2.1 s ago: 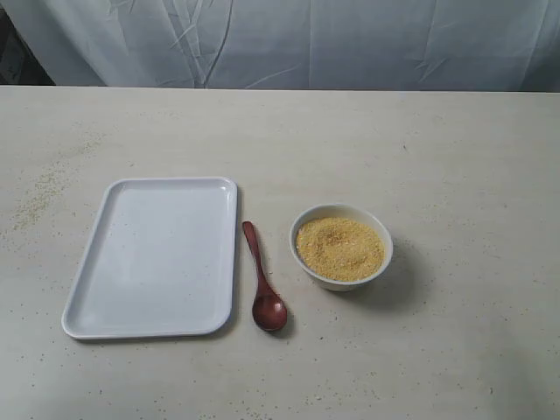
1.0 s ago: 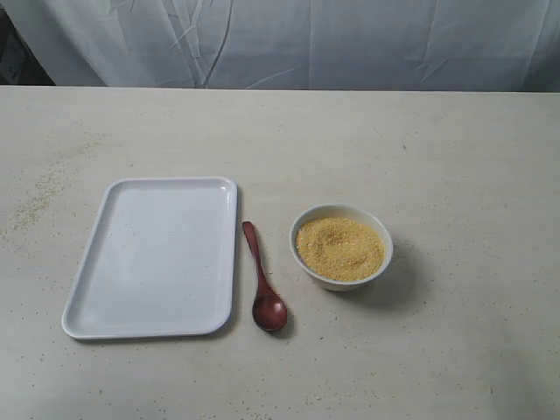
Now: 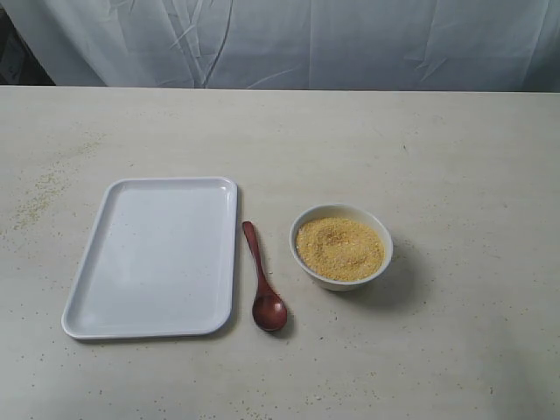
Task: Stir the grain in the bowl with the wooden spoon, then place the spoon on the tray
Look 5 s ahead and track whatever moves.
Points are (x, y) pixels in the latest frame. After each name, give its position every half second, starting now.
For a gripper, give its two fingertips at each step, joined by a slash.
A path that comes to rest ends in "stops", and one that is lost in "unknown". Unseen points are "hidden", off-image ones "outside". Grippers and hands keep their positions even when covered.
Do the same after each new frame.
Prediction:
robot's left gripper: outside outside outside outside outside (163, 171)/(163, 171) (273, 198)/(274, 198) (244, 235)/(282, 238) (242, 266)/(280, 268) (252, 265)/(270, 266) (260, 247)/(270, 248)

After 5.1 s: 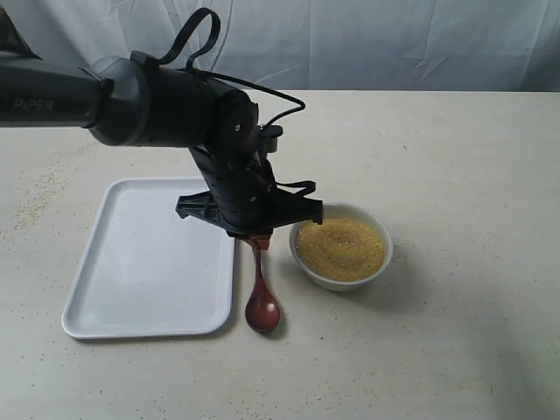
dark wooden spoon: (260, 283) (260, 283) (260, 283) (259, 272) (256, 247) (316, 194) (343, 224) (342, 223) (340, 222) (339, 221) (322, 228)
robot's left gripper: (265, 244)/(267, 244) (250, 237)/(261, 237) (249, 244)/(275, 245) (251, 254)/(269, 255) (262, 214)/(274, 214) (306, 163)/(317, 158) (321, 189)/(343, 180) (305, 146)/(337, 146) (346, 115)/(346, 116) (345, 198)/(345, 198) (304, 214)/(304, 214)

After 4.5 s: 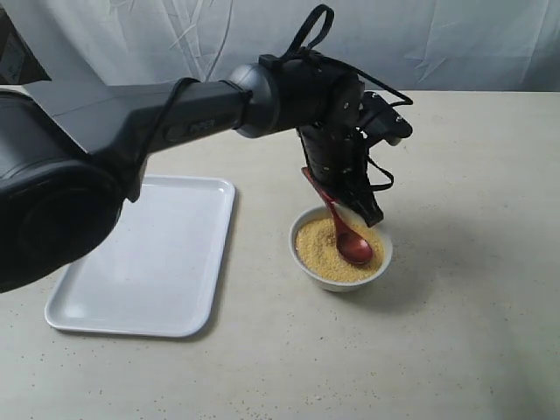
dark wooden spoon: (339, 221) (322, 228) (312, 233) (312, 233) (312, 233) (312, 233) (312, 233) (312, 233) (312, 231) (315, 224) (318, 213)
robot's left gripper: (345, 198)/(345, 198) (304, 214)/(304, 214) (297, 206)/(297, 207) (303, 89)/(304, 90) (216, 130)/(216, 130) (277, 66)/(277, 66) (228, 189)/(228, 188) (248, 226)/(258, 191) (263, 220)/(271, 186) (269, 199)/(271, 193) (272, 182)/(273, 176)

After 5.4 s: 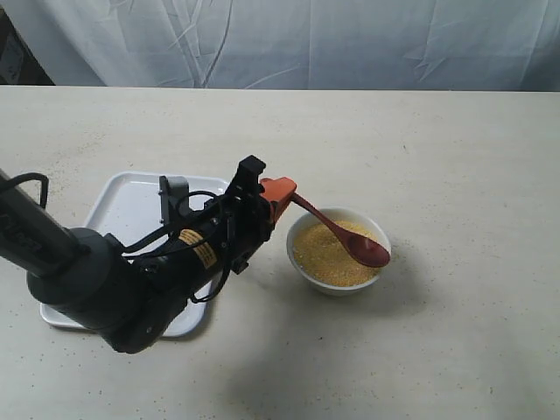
dark wooden spoon: (335, 228) (335, 209) (314, 195) (306, 193) (306, 194) (311, 205) (321, 207) (320, 210) (316, 213) (313, 212) (326, 185)
robot's left gripper: (290, 191)/(291, 184) (291, 187)/(292, 180) (298, 130)/(303, 127) (298, 152)/(304, 151) (301, 127)/(307, 126) (311, 154)/(317, 153) (318, 170)/(324, 170) (311, 162)/(317, 163) (325, 141)/(331, 143) (323, 177)/(328, 179) (327, 136)/(332, 138)

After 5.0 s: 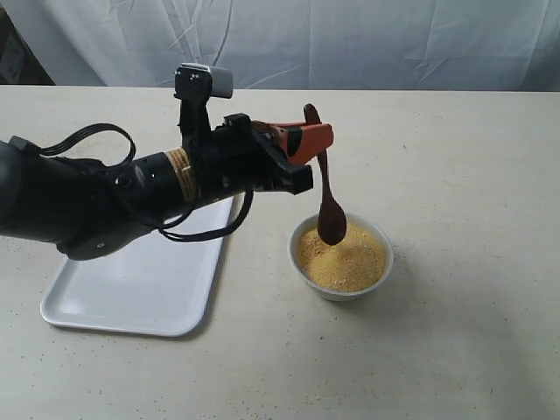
dark wooden spoon: (326, 183) (318, 206) (318, 199) (326, 202) (318, 177) (301, 193) (225, 196) (146, 219) (145, 240) (143, 260) (143, 269)
robot's left gripper: (326, 133)/(331, 135) (330, 172)/(335, 174) (321, 149)/(327, 151) (330, 152)/(336, 154) (297, 111)/(302, 107) (288, 133)/(294, 129) (255, 139)/(260, 134) (142, 160)/(146, 156) (127, 209)/(151, 184) (113, 151)/(114, 151) outside

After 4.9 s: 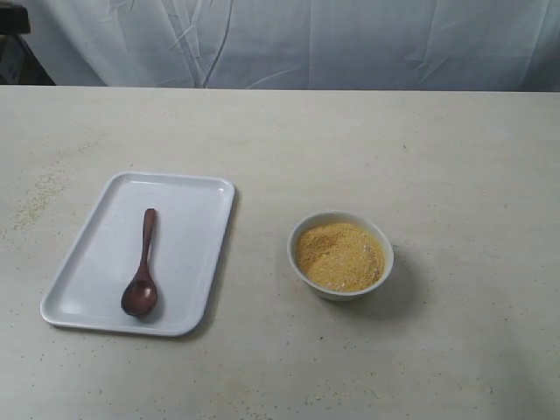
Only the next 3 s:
robot's left gripper: (14, 4)/(14, 4) outside outside outside outside stops

